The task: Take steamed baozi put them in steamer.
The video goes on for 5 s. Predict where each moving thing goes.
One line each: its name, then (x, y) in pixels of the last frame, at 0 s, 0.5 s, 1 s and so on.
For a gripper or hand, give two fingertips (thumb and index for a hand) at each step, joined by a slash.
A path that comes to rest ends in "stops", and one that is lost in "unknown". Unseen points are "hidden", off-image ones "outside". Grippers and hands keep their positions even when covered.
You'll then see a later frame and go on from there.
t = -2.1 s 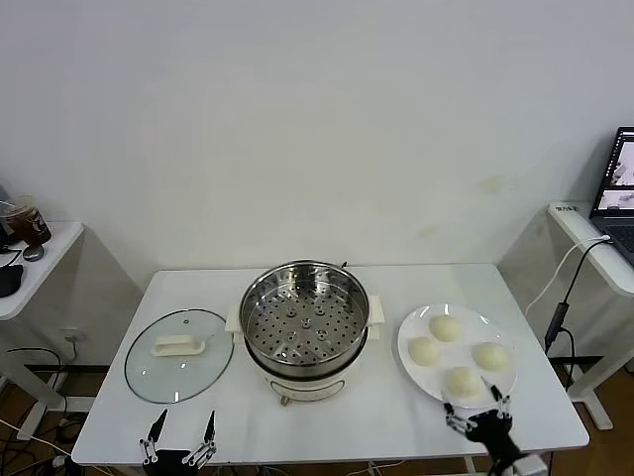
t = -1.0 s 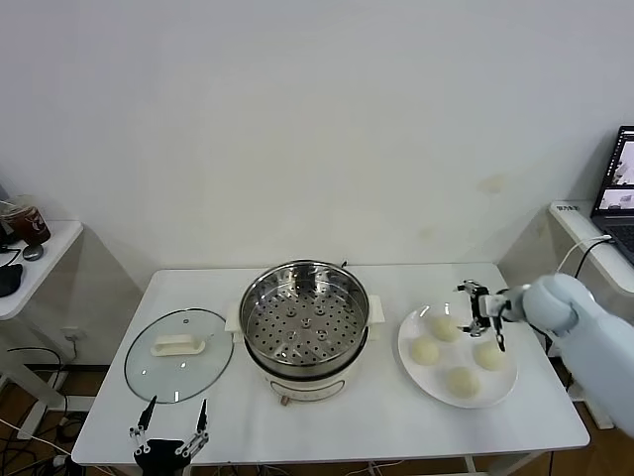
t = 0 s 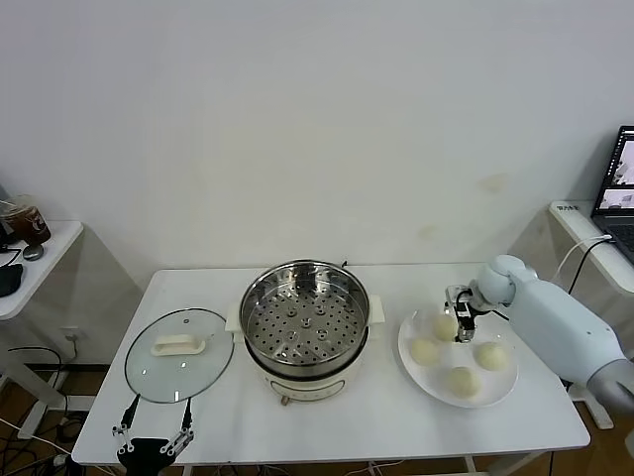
white steamed baozi: (445, 328) (445, 324) (438, 297) (388, 252) (321, 272) (302, 290) (302, 294) stops
human hand: outside outside (10, 202)/(21, 215) (23, 186)/(32, 205) outside outside outside outside outside outside outside
robot's left gripper: (137, 393)/(188, 396) (135, 391)/(186, 394) (135, 384)/(185, 388) (125, 381)/(177, 385) (112, 378)/(166, 380) (108, 377)/(163, 379) (105, 377)/(160, 378) (103, 368)/(159, 370) (103, 365)/(159, 367) stops
robot's right gripper: (445, 317)/(451, 342) (445, 319)/(450, 339) (435, 268)/(443, 289) (350, 242)/(367, 262) (294, 280)/(318, 290) (292, 290)/(316, 295) (290, 276)/(325, 284) (375, 253)/(402, 282) (436, 299)/(453, 334) (432, 328)/(445, 362) (422, 340)/(433, 374)

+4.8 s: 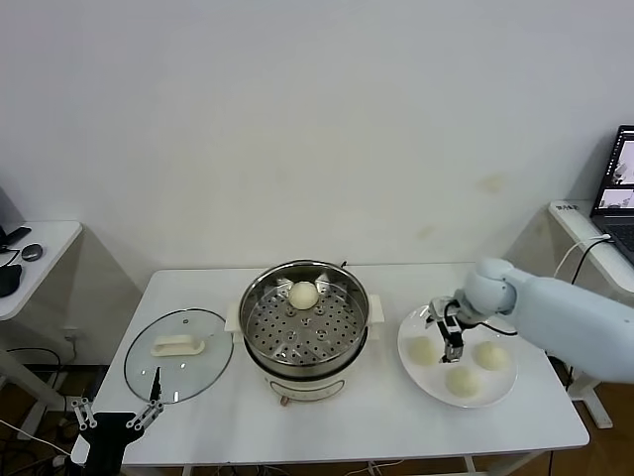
white steamed baozi: (424, 350) (424, 350) (416, 319) (407, 288) (380, 277) (324, 296) (267, 315) stops
robot's left gripper: (99, 365)/(155, 366) (96, 367)/(152, 368) (93, 367)/(150, 368) (102, 356)/(158, 359) (102, 347)/(158, 351) (95, 344)/(152, 347) (89, 345)/(147, 347) (90, 343)/(147, 345) (97, 343)/(153, 346) (101, 348)/(156, 351) (97, 353)/(153, 355)
robot's right gripper: (425, 336)/(437, 370) (421, 341)/(430, 371) (426, 342)/(431, 358) (421, 287)/(425, 305) (349, 262)/(352, 282) (289, 293)/(292, 312) (268, 308)/(271, 328) (282, 289)/(287, 325) (387, 280)/(401, 316) (462, 327)/(479, 363) (469, 363)/(485, 400)

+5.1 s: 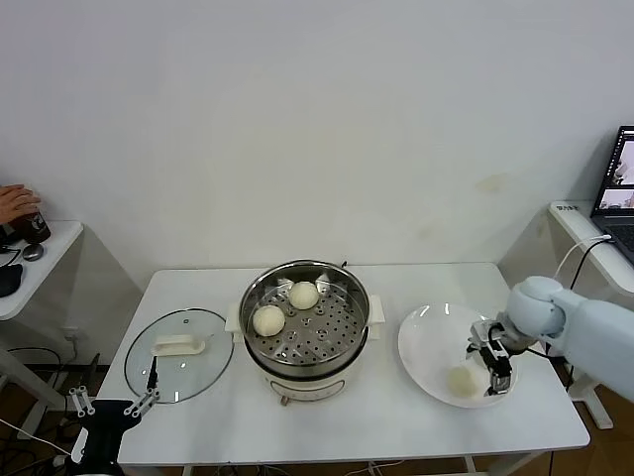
white steamed baozi: (463, 382) (463, 368) (463, 354) (434, 339) (362, 321) (312, 325) (304, 347) stops
robot's left gripper: (96, 353)/(152, 355) (92, 352)/(148, 354) (91, 350)/(147, 352) (93, 342)/(150, 344) (88, 341)/(146, 343) (77, 343)/(136, 344) (74, 345)/(133, 345) (73, 344)/(132, 344) (73, 339)/(133, 339) (90, 335)/(147, 338) (98, 339)/(154, 342)
robot's right gripper: (468, 367)/(484, 403) (459, 374)/(471, 404) (460, 366)/(468, 385) (445, 298)/(454, 317) (348, 286)/(364, 303) (298, 330)/(321, 339) (294, 352)/(319, 355) (291, 343)/(330, 347) (307, 304)/(348, 314) (406, 274)/(432, 306) (478, 316)/(495, 351)

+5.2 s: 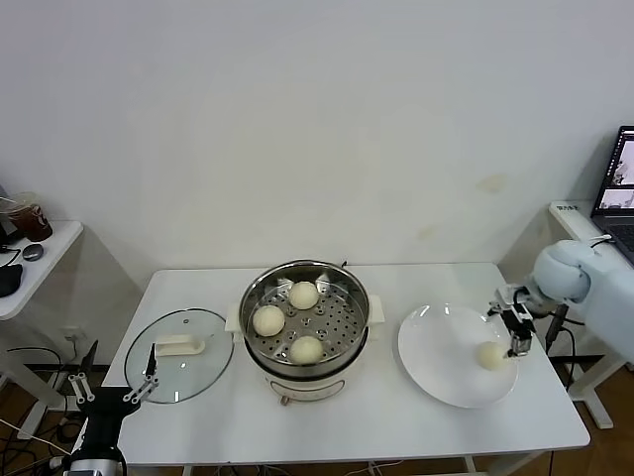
white steamed baozi: (490, 356) (490, 355) (490, 352) (483, 329) (426, 292) (358, 286) (335, 309) (336, 317) stops
robot's left gripper: (95, 340)/(151, 343) (88, 343)/(145, 345) (88, 344)/(144, 346) (90, 341)/(147, 343) (98, 334)/(153, 337) (91, 336)/(147, 338) (85, 336)/(141, 337) (83, 336)/(140, 337) (83, 332)/(140, 333) (89, 331)/(145, 332) (107, 332)/(162, 335)
robot's right gripper: (492, 329)/(507, 364) (495, 340)/(506, 374) (485, 346)/(492, 369) (485, 326)/(492, 348) (420, 262)/(426, 286) (347, 281)/(352, 306) (339, 301)/(342, 324) (335, 306)/(338, 332) (342, 283)/(344, 319) (354, 252)/(344, 291) (384, 218)/(355, 253)

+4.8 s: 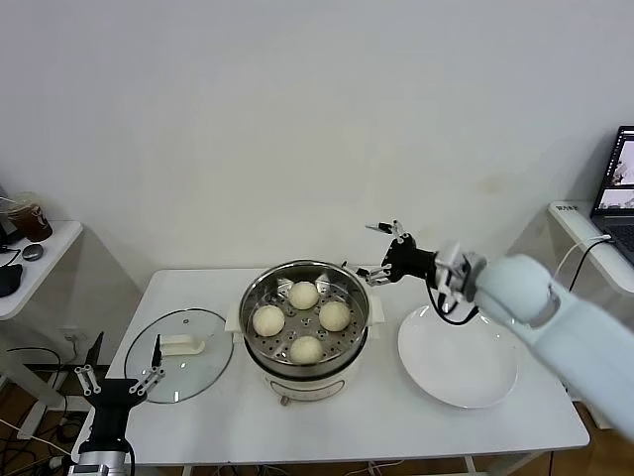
glass lid with cream handle: (179, 356) (179, 356) (179, 356) (179, 356) (180, 352) (177, 345) (176, 338) (189, 327) (202, 315) (240, 312) (285, 311)
robot's left gripper: (99, 331)/(155, 333) (114, 332)/(168, 336) (137, 338)/(174, 355) (168, 331)/(176, 352) (171, 314)/(174, 335) (173, 312)/(174, 321) (165, 314)/(165, 317) (132, 307)/(134, 309) (165, 280)/(167, 282) (244, 272)/(245, 275) (288, 272)/(288, 275)
robot's right gripper: (364, 226)/(344, 264) (458, 254)/(418, 275) (538, 330)/(490, 335) (549, 359)/(500, 359) (545, 368)/(496, 368) (534, 372)/(486, 372) (529, 372)/(481, 373) (518, 371)/(472, 374) (498, 372)/(454, 377) (489, 373)/(446, 378) (487, 372)/(445, 377)

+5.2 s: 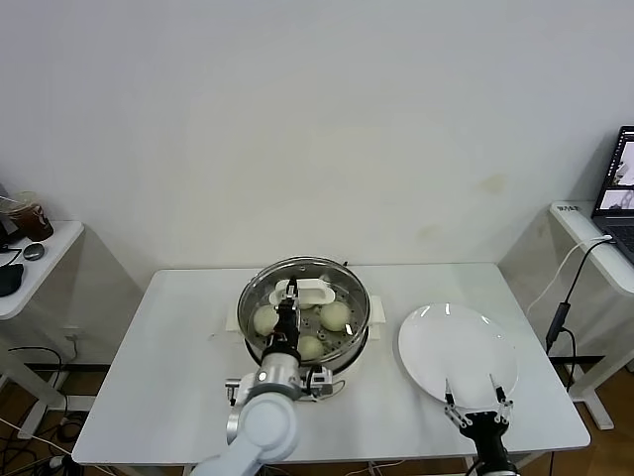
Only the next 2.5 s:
robot's left gripper: (295, 274)/(296, 277) (298, 275)/(298, 278) (302, 279)/(303, 281) (297, 273)/(301, 286) (274, 295)/(305, 322) (187, 365)/(236, 371)
robot's right gripper: (487, 372)/(444, 377) (484, 373)/(441, 378) (481, 374)/(439, 380) (478, 373)/(436, 379) (474, 373)/(432, 381) (458, 383)/(417, 392)

